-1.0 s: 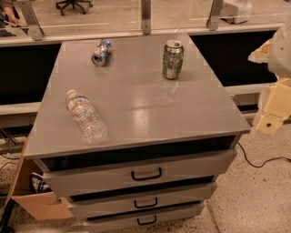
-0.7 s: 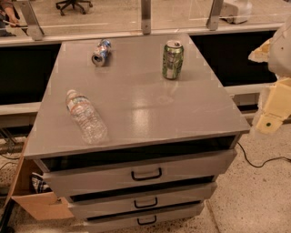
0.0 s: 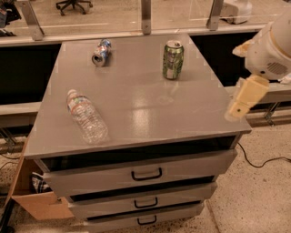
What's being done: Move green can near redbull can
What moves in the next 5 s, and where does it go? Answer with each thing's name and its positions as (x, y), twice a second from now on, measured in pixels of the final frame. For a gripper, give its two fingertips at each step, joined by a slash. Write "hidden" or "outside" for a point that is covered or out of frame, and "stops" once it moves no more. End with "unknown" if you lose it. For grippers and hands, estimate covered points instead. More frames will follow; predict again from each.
green can: (173, 60) (173, 60) (173, 60) (173, 60) (173, 60) (173, 59) (170, 57) (163, 55) (157, 52) (141, 50) (125, 48)
robot gripper: (230, 118)/(233, 52) (210, 99)/(219, 42) (192, 87)/(202, 40) (175, 78)/(184, 41) (161, 74)/(169, 44) (157, 66)/(164, 47) (152, 61)/(159, 46) (147, 58)/(154, 43) (142, 55)/(148, 40) (126, 52)/(133, 38) (110, 49)/(117, 36)

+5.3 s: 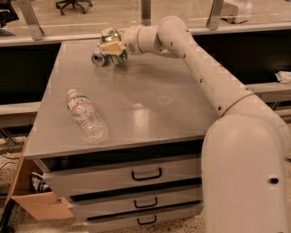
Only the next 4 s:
robot gripper: (100, 47)/(106, 35) (100, 44)/(108, 33) (102, 42)/(110, 32) (105, 44)/(113, 33) (104, 46)/(113, 35) (110, 47)/(122, 31) (115, 48)/(132, 27) (128, 45)/(153, 19) (155, 35)/(188, 0)

